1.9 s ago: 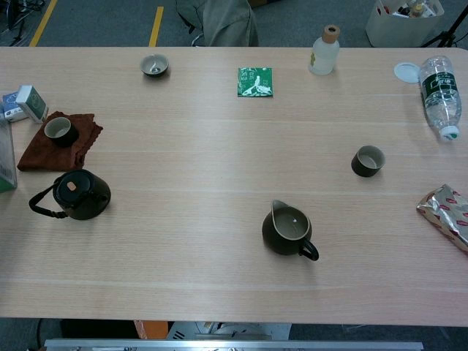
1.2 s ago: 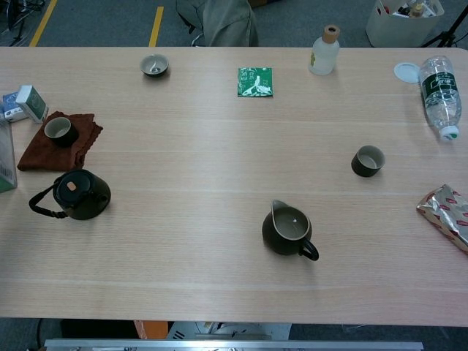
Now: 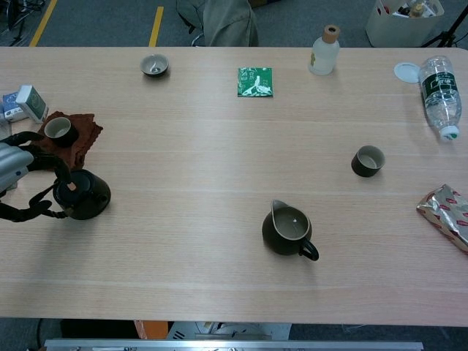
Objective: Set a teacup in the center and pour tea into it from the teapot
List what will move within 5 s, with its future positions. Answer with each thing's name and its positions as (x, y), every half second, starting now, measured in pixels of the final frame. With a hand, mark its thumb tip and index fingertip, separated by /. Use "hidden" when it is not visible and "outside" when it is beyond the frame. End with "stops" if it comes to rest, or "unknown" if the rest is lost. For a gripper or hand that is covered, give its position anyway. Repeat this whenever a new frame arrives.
black teapot: (79, 195) (79, 195) (79, 195) (79, 195) (79, 195) (81, 198) (84, 200) (87, 200) (87, 199) (85, 200) (82, 185)
left robot hand: (50, 203)/(69, 184) (50, 215)/(67, 195) (51, 223)/(64, 205) (52, 230)/(62, 214) (50, 235)/(61, 216) (60, 234)/(64, 221) (78, 231)/(72, 217) (95, 214)/(81, 203) (99, 197)/(85, 192) (101, 179)/(81, 175) (99, 154)/(74, 154)

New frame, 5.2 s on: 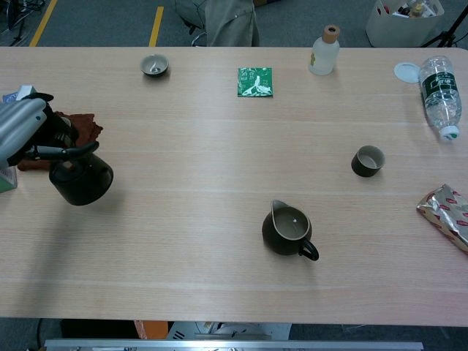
black teapot: (80, 175) (79, 159) (72, 154) (63, 149) (55, 146) (50, 146) (47, 149) (45, 151) (43, 152) stops
small dark teacup: (368, 161) (368, 161) (368, 161) (368, 161) (368, 161) (368, 161) (368, 161) (368, 161) (367, 160) (361, 156) (323, 139)
left robot hand: (97, 144)/(72, 145) (85, 127)/(67, 132) (77, 125)/(62, 129) (73, 124)/(56, 126) (66, 121)/(48, 122) (61, 121)/(43, 123) (59, 123)/(40, 126) (57, 125)/(38, 128) (55, 127)/(36, 130) stops
right robot hand: outside outside outside outside (448, 151)/(418, 109) (414, 162)/(386, 127) (395, 168)/(369, 136) (383, 170)/(357, 141) (377, 169)/(353, 144) (372, 165)/(351, 143) (335, 150)/(313, 127)

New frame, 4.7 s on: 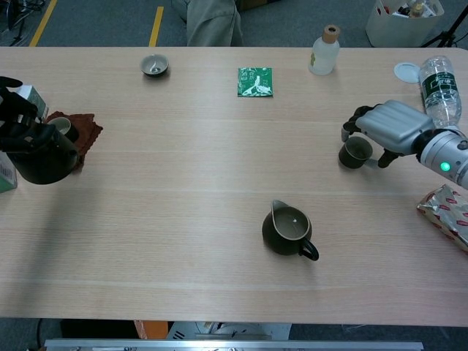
black teapot: (42, 152) (40, 149) (41, 150) (40, 151) (41, 152) (40, 153) (37, 153) (37, 153) (42, 150) (61, 146) (73, 140)
small dark teacup: (355, 152) (302, 131) (254, 135) (222, 141) (204, 150) (188, 158) (183, 161) (178, 160) stops
left robot hand: (53, 127)/(35, 129) (53, 123)/(34, 126) (54, 124)/(36, 127) (53, 124)/(35, 127) (54, 126)/(36, 128) (53, 128)/(35, 129) (46, 128)/(30, 128) (47, 127)/(30, 127) (55, 125)/(37, 125) (74, 123)/(56, 123) (87, 119)/(70, 120)
right robot hand: (366, 162)/(345, 140) (314, 141)/(291, 118) (266, 143)/(242, 121) (231, 149)/(208, 129) (212, 157)/(191, 138) (196, 164)/(175, 147) (192, 167)/(171, 151) (188, 164)/(161, 143) (208, 134)/(176, 104) (304, 97)/(272, 59) (396, 93)/(368, 44)

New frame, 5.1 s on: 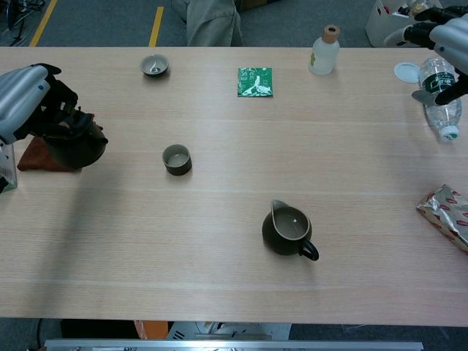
black teapot: (75, 138) (81, 134) (92, 135) (119, 135) (128, 134) (131, 132) (135, 133) stops
left robot hand: (89, 118)/(72, 119) (97, 114)/(80, 116) (109, 116)/(92, 118) (137, 118)/(121, 118) (150, 120)/(134, 120) (156, 122)/(141, 121) (161, 126)/(147, 124) (164, 127)/(150, 124) (166, 127)/(152, 124) (165, 126)/(151, 124) (163, 127)/(148, 124)
right robot hand: (413, 94)/(386, 43) (453, 110)/(429, 52) (456, 129)/(438, 68) (459, 134)/(443, 72) (463, 137)/(447, 77) (465, 140)/(449, 81) (467, 143)/(453, 84) (467, 145)/(455, 85) (467, 146)/(456, 86) (467, 146)/(453, 87) (466, 146)/(451, 88)

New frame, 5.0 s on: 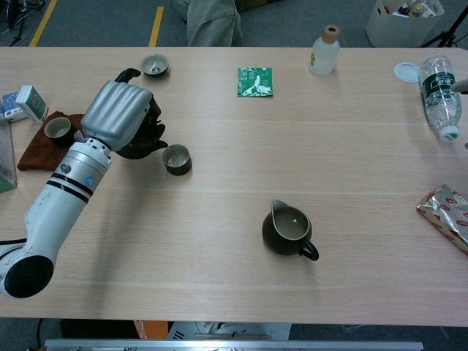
black teapot: (135, 133) (138, 135) (121, 134) (107, 160) (98, 173) (95, 178) stops
left robot hand: (163, 127)/(148, 124) (159, 122)/(143, 123) (137, 116)/(120, 118) (120, 141)/(104, 142) (111, 155)/(94, 156) (108, 161)/(92, 161) (106, 163)/(91, 162) (106, 162)/(93, 160) (107, 155)/(103, 151) (105, 149)/(109, 132) (67, 138)/(73, 111)

